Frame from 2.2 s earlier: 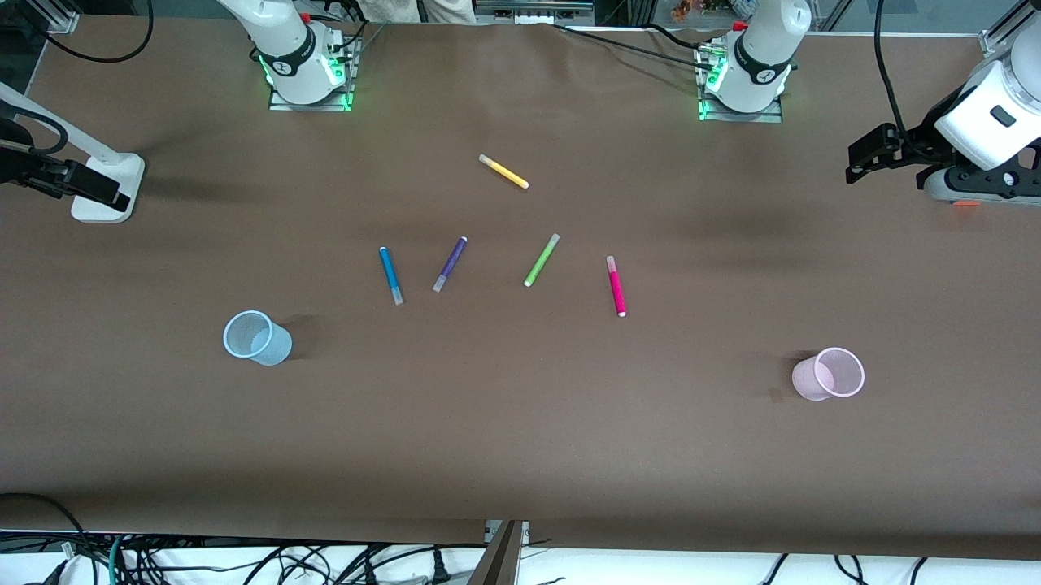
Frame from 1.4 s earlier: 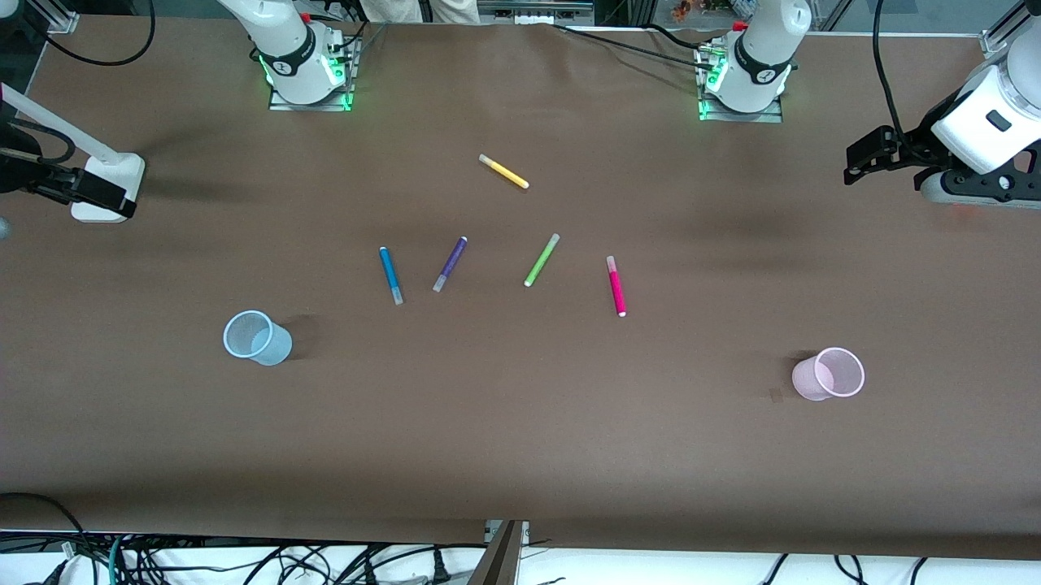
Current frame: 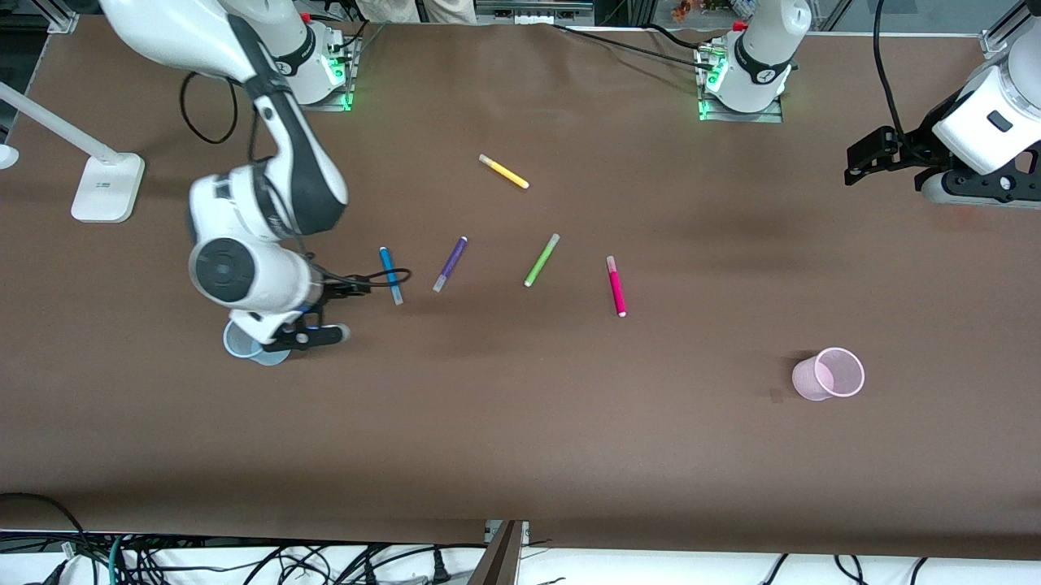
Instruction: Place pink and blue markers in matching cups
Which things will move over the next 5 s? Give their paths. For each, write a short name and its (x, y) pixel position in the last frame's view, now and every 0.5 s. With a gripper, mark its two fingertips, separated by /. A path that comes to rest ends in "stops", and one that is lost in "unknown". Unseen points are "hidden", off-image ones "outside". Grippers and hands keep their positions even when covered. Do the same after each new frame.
blue marker: (390, 275) (390, 275) (390, 275) hidden hidden hidden hidden hidden hidden hidden (240, 323)
robot's right gripper: (310, 297)/(359, 291) (361, 306)/(404, 297) (367, 302)/(408, 292) (375, 298)/(415, 287) (391, 296)/(402, 293) (392, 306)/(399, 304) (355, 322)/(362, 319) (316, 327)/(323, 321) (279, 335)/(284, 327) (258, 333)/(261, 324) (256, 334)/(258, 325)

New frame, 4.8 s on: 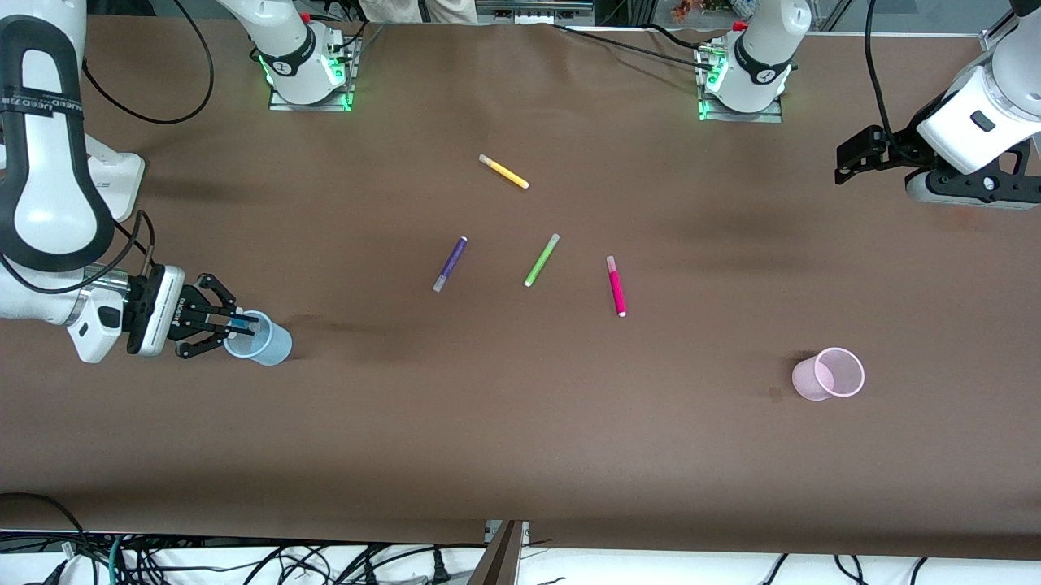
blue marker: (237, 322) (246, 327) (246, 327) (249, 332) (253, 335) stops
pink marker: (616, 286) (616, 286) (616, 286) (616, 286) (616, 286) (616, 286) (616, 284) (620, 282) hidden hidden (838, 348)
robot's left gripper: (839, 178)/(903, 184) (838, 178)/(903, 184) (790, 185)/(853, 196) (651, 244)/(704, 253) (608, 267)/(653, 269) (591, 264)/(629, 263) (600, 266)/(619, 265) (612, 255)/(620, 255) (662, 250)/(671, 249) (777, 279)/(787, 282) (876, 302)/(884, 309)
robot's right gripper: (252, 332)/(255, 322) (259, 336)/(260, 327) (258, 337)/(260, 328) (259, 343)/(263, 318) (238, 358)/(254, 309) (196, 347)/(225, 312) (161, 321)/(201, 310) (139, 270)/(189, 275) (113, 200)/(170, 209) (71, 174)/(133, 184) (67, 173)/(129, 184)

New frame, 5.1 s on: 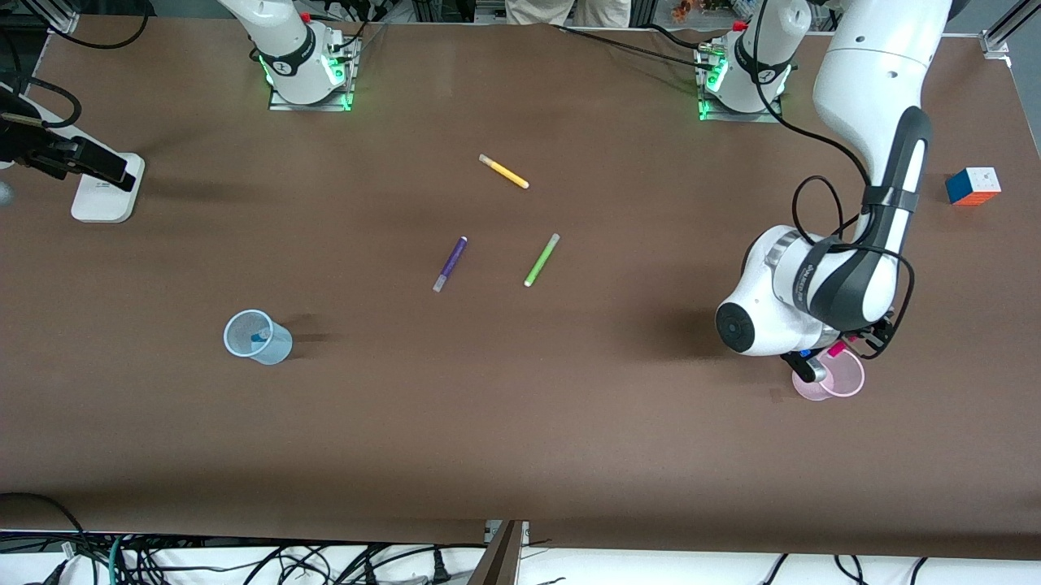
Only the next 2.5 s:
robot's left gripper: (882, 306)/(890, 313) (886, 328)/(892, 335) (876, 321)/(899, 346) (854, 296)/(904, 329) (833, 267)/(897, 278) (854, 231)/(918, 238)

